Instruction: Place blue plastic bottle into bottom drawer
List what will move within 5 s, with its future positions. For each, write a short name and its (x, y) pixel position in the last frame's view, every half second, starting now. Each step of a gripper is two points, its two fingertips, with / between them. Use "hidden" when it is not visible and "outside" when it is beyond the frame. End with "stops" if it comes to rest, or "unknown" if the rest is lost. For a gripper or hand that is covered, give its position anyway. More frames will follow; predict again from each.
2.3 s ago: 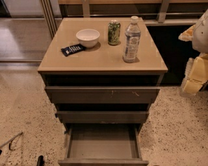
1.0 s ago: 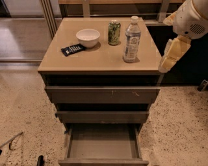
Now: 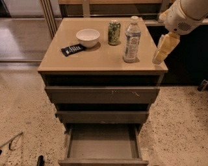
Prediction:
robot gripper with yellow fingers: (155, 62)/(159, 18) (155, 60)/(159, 18) (150, 57)/(154, 18) (145, 53)/(150, 18) (140, 50)/(145, 18) (136, 49)/(140, 20) (133, 45)/(136, 20) (131, 44)/(134, 23) (129, 43)/(132, 26) (128, 42)/(131, 27) (127, 43)/(131, 28)

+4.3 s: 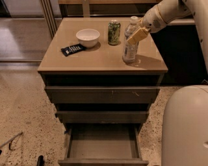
clear plastic water bottle: (131, 41) (131, 42) (131, 43) (132, 46) (135, 51) (138, 57) (139, 63) (138, 73) (137, 92) (135, 106) (134, 113)
robot gripper with yellow fingers: (128, 42)/(131, 27) (128, 43)/(131, 28) (127, 44)/(130, 29) (128, 46)/(131, 31) (131, 53)/(135, 37) (134, 59)/(138, 43) (134, 65)/(139, 49) (133, 76)/(138, 60) (132, 95)/(136, 80) (131, 110)/(135, 95) (131, 117)/(134, 103)

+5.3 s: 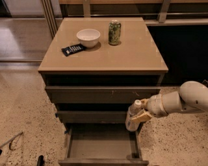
clear plastic water bottle: (134, 116) (131, 127) (128, 134) (126, 138) (124, 140) (121, 141) (119, 142) stops
robot gripper with yellow fingers: (131, 120)/(134, 106) (129, 131)/(131, 118) (126, 138)/(128, 125) (124, 142)/(126, 130) (123, 145)/(123, 133) (119, 146)/(120, 134) (117, 146)/(118, 135) (117, 146)/(117, 135) (117, 148)/(117, 136) (117, 148)/(117, 135) (117, 148)/(117, 133)

